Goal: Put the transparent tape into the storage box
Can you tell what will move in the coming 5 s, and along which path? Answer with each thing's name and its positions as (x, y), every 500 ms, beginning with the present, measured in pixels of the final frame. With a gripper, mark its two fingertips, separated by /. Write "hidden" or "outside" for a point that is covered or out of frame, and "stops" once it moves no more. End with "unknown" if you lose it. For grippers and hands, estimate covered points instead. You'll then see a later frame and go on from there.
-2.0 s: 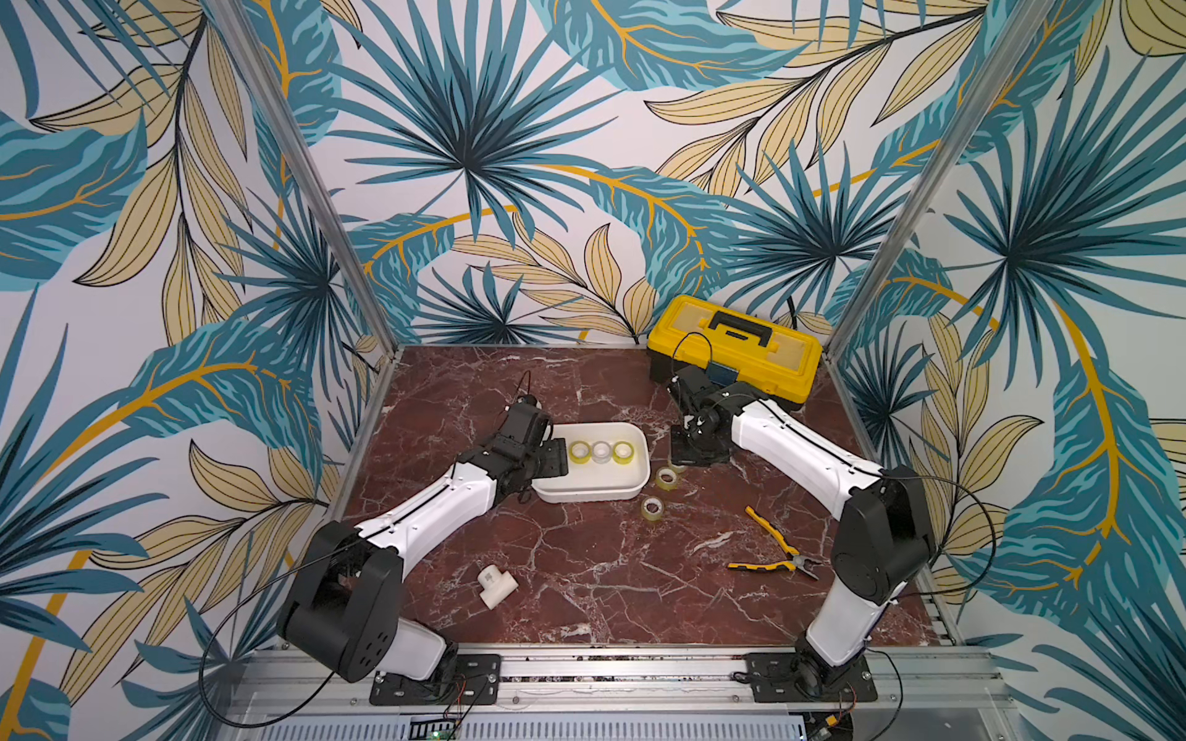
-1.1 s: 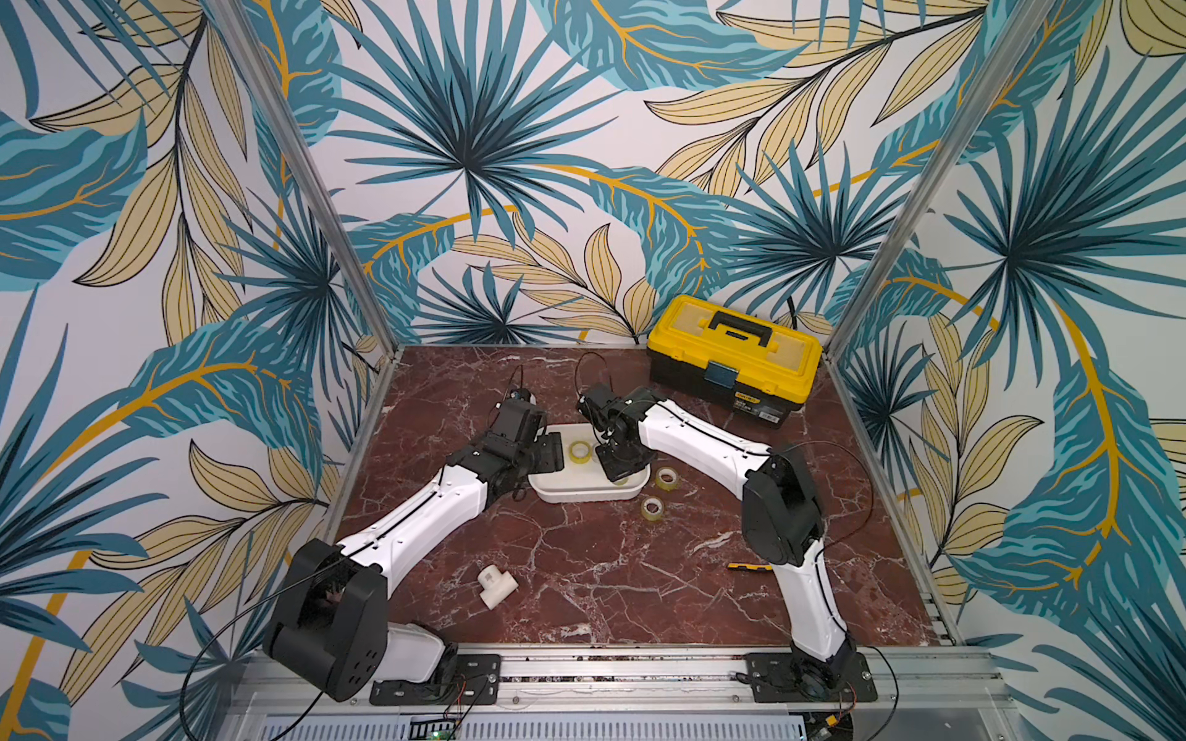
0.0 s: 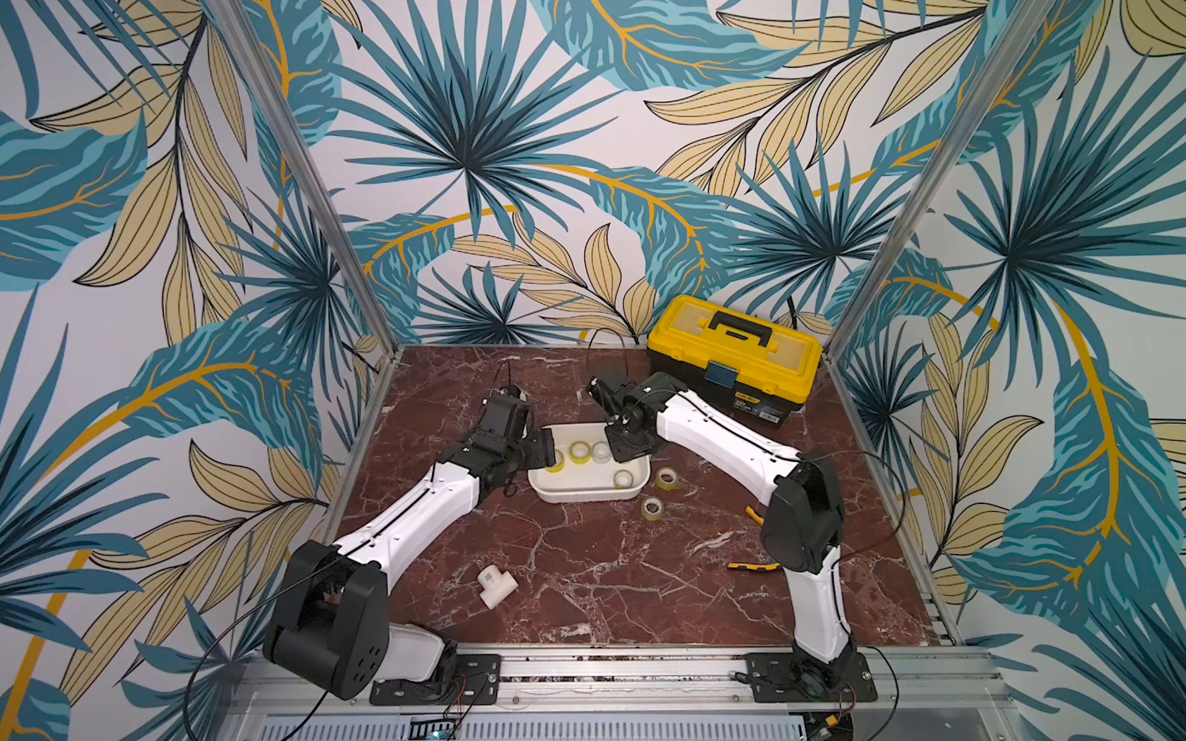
transparent tape roll: (665, 478) (665, 478) (665, 478) (669, 478) hidden (597, 463) (599, 478) stops
right gripper: (617, 459)/(606, 433) (671, 465)/(669, 439) (663, 478)/(662, 452) (665, 480)/(663, 457) (656, 420)/(653, 397) (595, 467)/(584, 441) (591, 482)/(582, 456) (593, 484)/(582, 458) (601, 482)/(590, 456) (641, 477)/(633, 446) (649, 495)/(645, 464)

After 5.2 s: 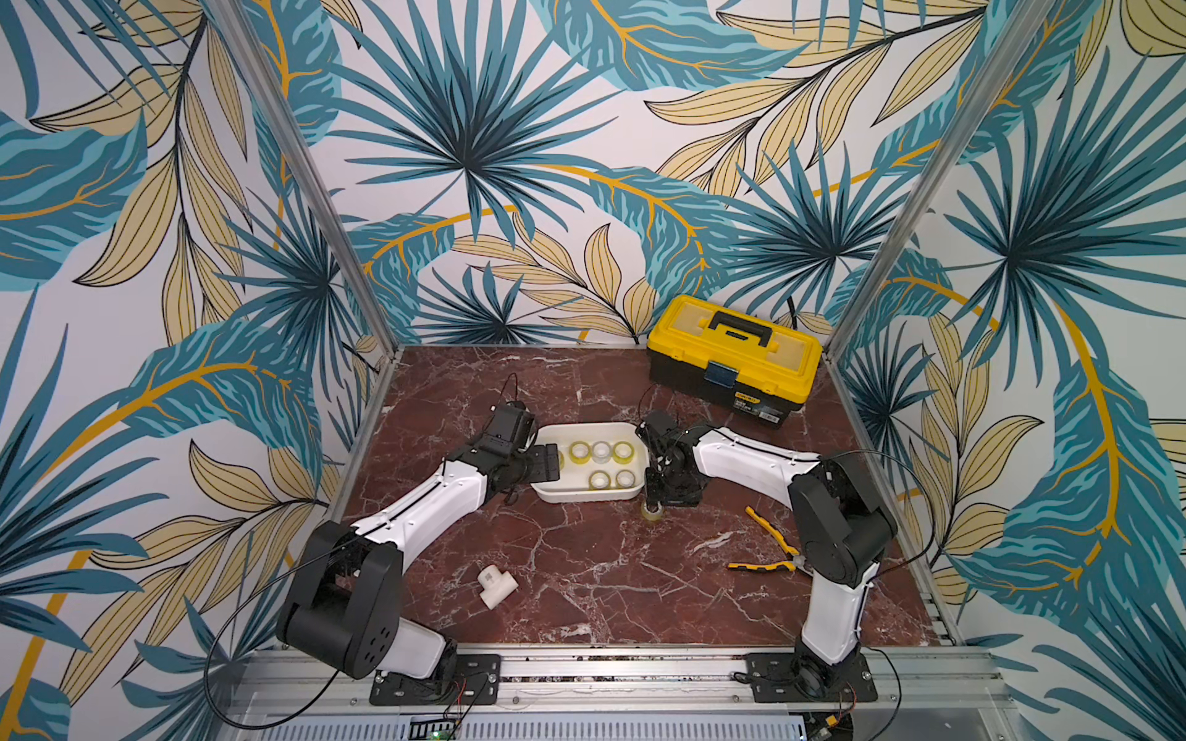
transparent tape roll: (652, 508) (652, 508) (656, 508) hidden hidden hidden hidden hidden (573, 482) stops
left gripper: (558, 478)/(556, 446) (558, 478)/(556, 448) (558, 478)/(556, 448) (557, 474)/(554, 443) (554, 469)/(550, 438) (552, 467)/(547, 435) (551, 467)/(547, 435) (550, 467)/(547, 435) (545, 465)/(542, 434) (525, 464)/(523, 432) (504, 475)/(501, 446)
right gripper: (649, 504)/(647, 474) (647, 508)/(645, 480) (650, 508)/(649, 484) (646, 467)/(642, 441) (604, 450)/(595, 423) (573, 479)/(561, 453) (573, 485)/(561, 461) (572, 482)/(559, 455) (594, 454)/(585, 425) (665, 433)/(662, 403) (739, 466)/(739, 439)

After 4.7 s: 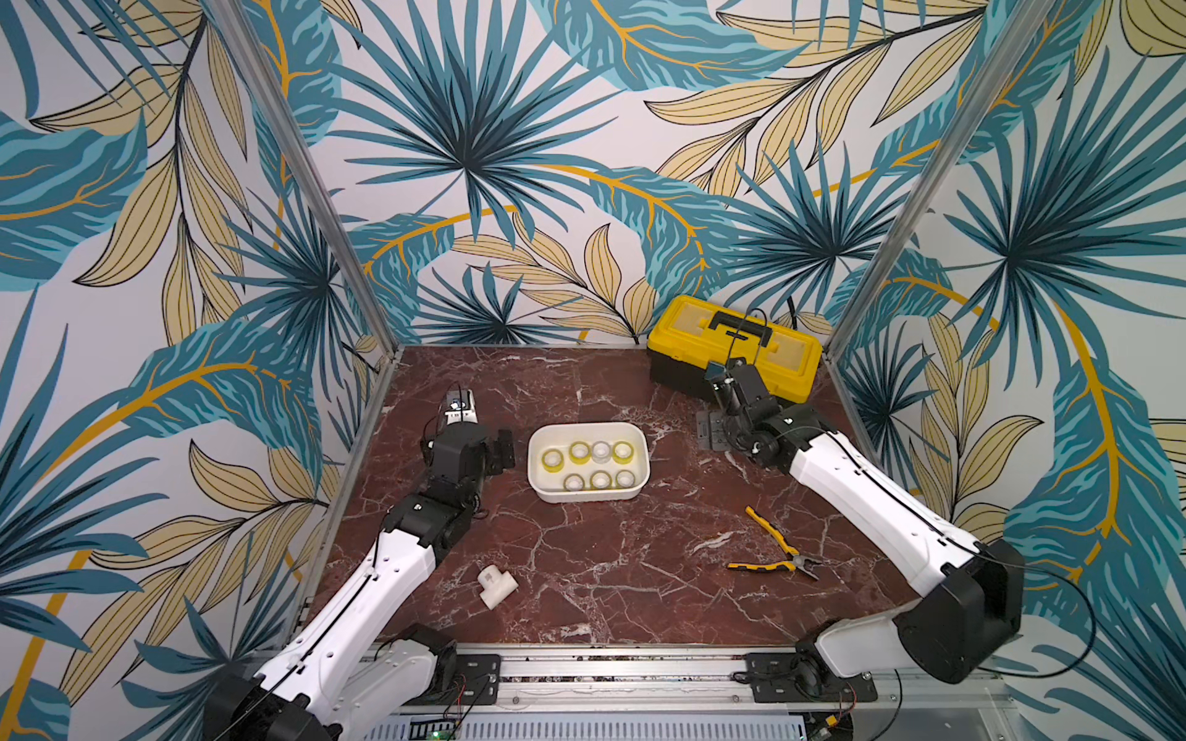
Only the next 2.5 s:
left gripper: (513, 465)/(510, 432) (498, 482)/(495, 456) stops
right gripper: (700, 446)/(699, 415) (765, 480)/(765, 456) (756, 467)/(762, 445) (745, 469)/(747, 443) stops

